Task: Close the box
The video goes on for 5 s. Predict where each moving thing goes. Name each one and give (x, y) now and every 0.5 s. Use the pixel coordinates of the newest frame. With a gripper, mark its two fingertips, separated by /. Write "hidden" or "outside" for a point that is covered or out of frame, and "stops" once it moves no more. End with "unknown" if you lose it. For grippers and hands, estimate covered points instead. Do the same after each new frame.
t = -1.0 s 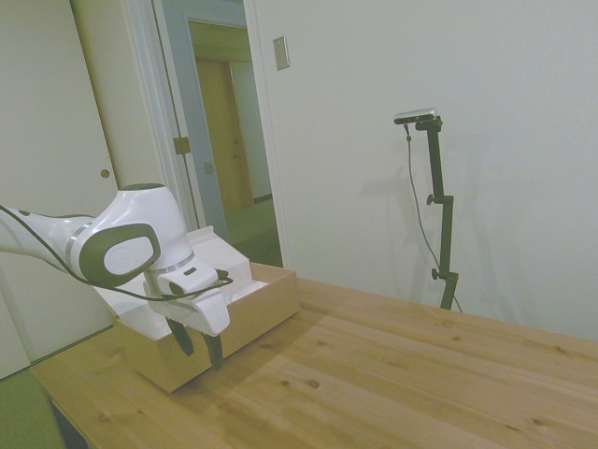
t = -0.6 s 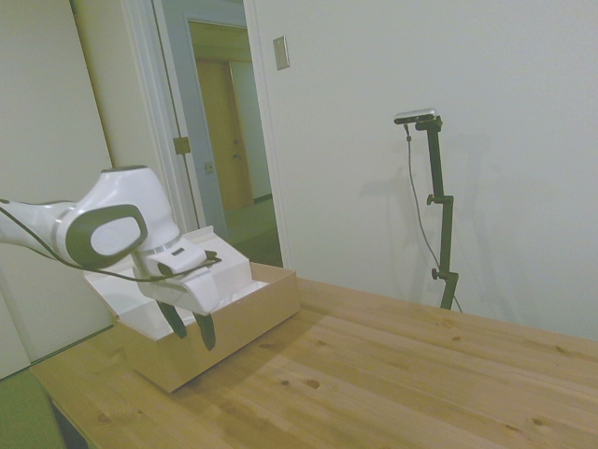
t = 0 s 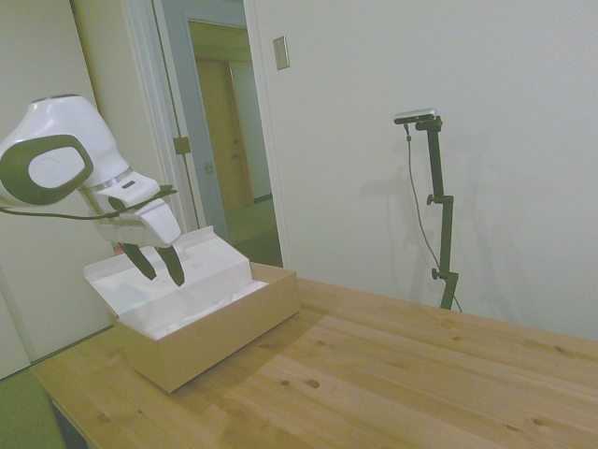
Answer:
brown cardboard box with hinged lid: (194, 307) (194, 307) (194, 307) (194, 307) (194, 307) (194, 307) (194, 307) (194, 304) (194, 297) (201, 301) (204, 315)
gripper: (179, 283)/(153, 278) (148, 248)/(121, 249) (120, 217)/(92, 226) (124, 199)/(98, 212) (122, 206)/(98, 219) (134, 222)/(112, 235) (155, 246)/(134, 258) (173, 240)/(152, 252) (200, 238)/(177, 250) (204, 240)/(179, 251) (211, 286)/(181, 294)

